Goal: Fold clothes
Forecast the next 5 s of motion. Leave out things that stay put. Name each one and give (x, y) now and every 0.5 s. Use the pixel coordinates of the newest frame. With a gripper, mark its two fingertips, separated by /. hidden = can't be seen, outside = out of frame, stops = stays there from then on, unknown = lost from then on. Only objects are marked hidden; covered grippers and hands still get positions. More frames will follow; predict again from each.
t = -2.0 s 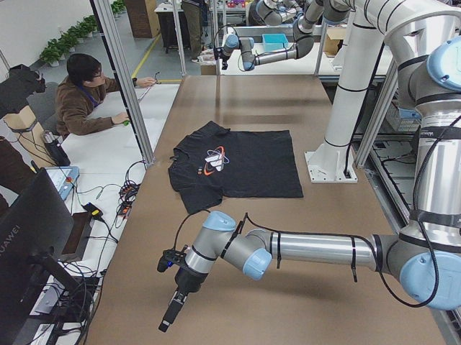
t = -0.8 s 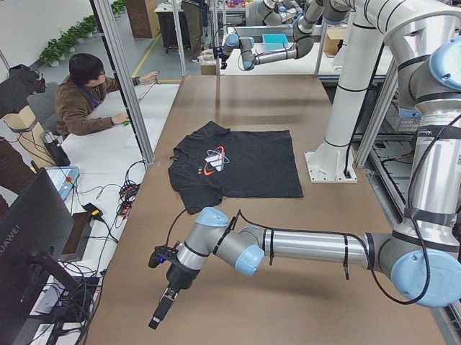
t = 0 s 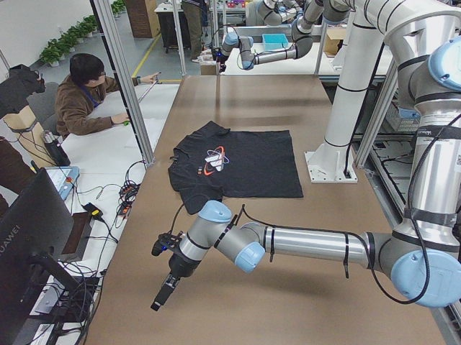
left gripper: (154, 310)/(156, 306) (163, 283)/(166, 280) (172, 257)/(175, 255) (174, 239)/(178, 237) (176, 221)/(180, 219) (177, 212)/(181, 210) stops
right gripper: (221, 72)/(223, 71) (218, 75)/(221, 75) (216, 80)/(218, 79) (215, 94)/(217, 93) (214, 109)/(215, 107) (213, 117)/(215, 115) (213, 120)/(214, 118) (213, 122)/(214, 121) (211, 126)/(212, 126) (208, 133)/(210, 133) (212, 142)/(213, 141)

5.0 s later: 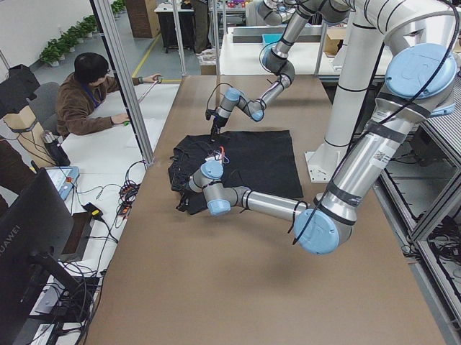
left gripper: (178, 211)/(181, 208) (181, 212)/(184, 210) (184, 214)/(187, 211) (187, 214)/(190, 212) (191, 210)/(194, 209) (190, 204)/(193, 203) (194, 189)/(196, 188) (199, 172)/(201, 170) (206, 167)/(208, 165) (214, 164)/(216, 161) (221, 160)/(223, 157)
right gripper: (212, 142)/(213, 141) (212, 142)/(213, 141) (212, 142)/(214, 141) (212, 142)/(214, 141) (213, 141)/(214, 140) (213, 140)/(215, 138) (214, 134)/(217, 131) (216, 126)/(218, 124) (221, 121)/(223, 120) (227, 117)/(229, 115) (233, 112)/(235, 111)

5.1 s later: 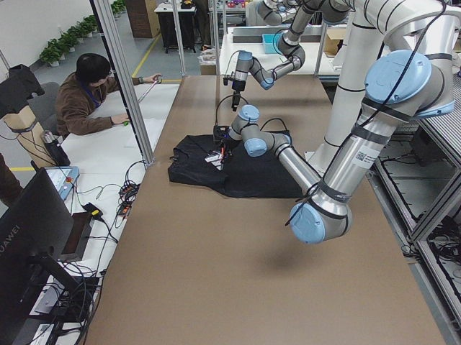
left gripper: (222, 160)/(224, 156) (238, 164)/(241, 161) (242, 157)/(246, 155) (225, 155)/(229, 152) (202, 158)/(205, 155) (186, 164)/(189, 161) (174, 171)/(177, 167) (181, 176)/(184, 173) (178, 176)/(181, 173) stops
right gripper: (233, 111)/(236, 110) (245, 114)/(247, 113) (254, 114)/(257, 113) (260, 113)/(262, 112) stops

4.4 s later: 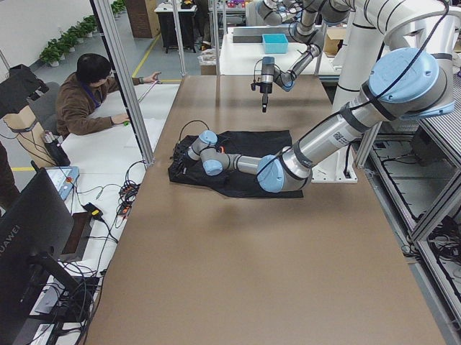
left gripper: (176, 176)/(179, 173) (176, 176)/(179, 173) (177, 175)/(180, 173) (177, 175)/(179, 174) (171, 180)/(173, 178) (172, 181)/(175, 179) (180, 178)/(182, 176) (187, 176)/(190, 173) (214, 178)/(217, 176) (249, 182)/(253, 180) (265, 185)/(268, 183)
right gripper: (263, 113)/(265, 111) (263, 113)/(265, 111) (262, 113)/(265, 111) (262, 113)/(264, 111) (262, 113)/(264, 111) (262, 113)/(264, 111) (261, 112)/(264, 111) (261, 112)/(263, 110) (262, 113)/(264, 111) (265, 115)/(267, 113) (272, 121)/(274, 119)

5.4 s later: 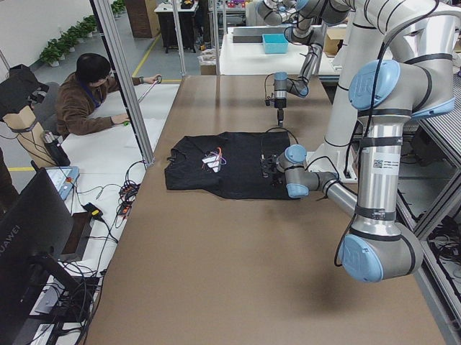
black printed T-shirt: (233, 165) (233, 165) (233, 165) (233, 165) (233, 165) (233, 164) (233, 164) (233, 164) (235, 163) (241, 161) (254, 157)
left gripper: (274, 186)/(277, 184) (276, 186)/(279, 184) (276, 188)/(280, 186) (281, 192)/(284, 190) (287, 197)/(290, 195) (292, 199)/(295, 197) (297, 200)/(300, 199) (301, 200)/(303, 199) (302, 194)/(304, 192) (305, 181)/(307, 179) (307, 165)/(310, 164)
right gripper: (279, 128)/(282, 126) (282, 131)/(285, 129) (285, 131)/(286, 130) (286, 132)/(287, 130) (286, 132)/(287, 131) (286, 130)/(287, 130) (286, 129)/(287, 129) (286, 129)/(287, 128) (287, 126)/(288, 125) (291, 118)/(292, 117) (298, 105)/(299, 104)

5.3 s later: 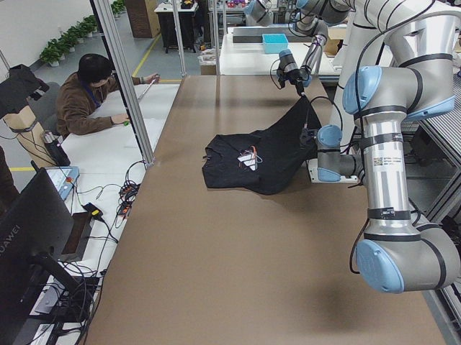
black printed T-shirt: (262, 155) (250, 158) (247, 158) (243, 158) (240, 157) (239, 157) stops
left gripper: (309, 156)/(311, 155) (286, 159)/(289, 158) (270, 162)/(272, 160) (254, 165)/(256, 163) (242, 166)/(244, 165) (237, 167)/(239, 165) (231, 167)/(233, 166) (227, 169)/(229, 167) (224, 171)/(226, 169) (220, 173)/(223, 171) (220, 171)/(222, 170)
right gripper: (303, 97)/(304, 96) (276, 102)/(277, 101) (263, 103)/(265, 102) (251, 104)/(252, 103) (241, 105)/(243, 104) (236, 107)/(237, 106) (230, 109)/(231, 109) (226, 110)/(228, 110) (224, 111)/(226, 110) stops

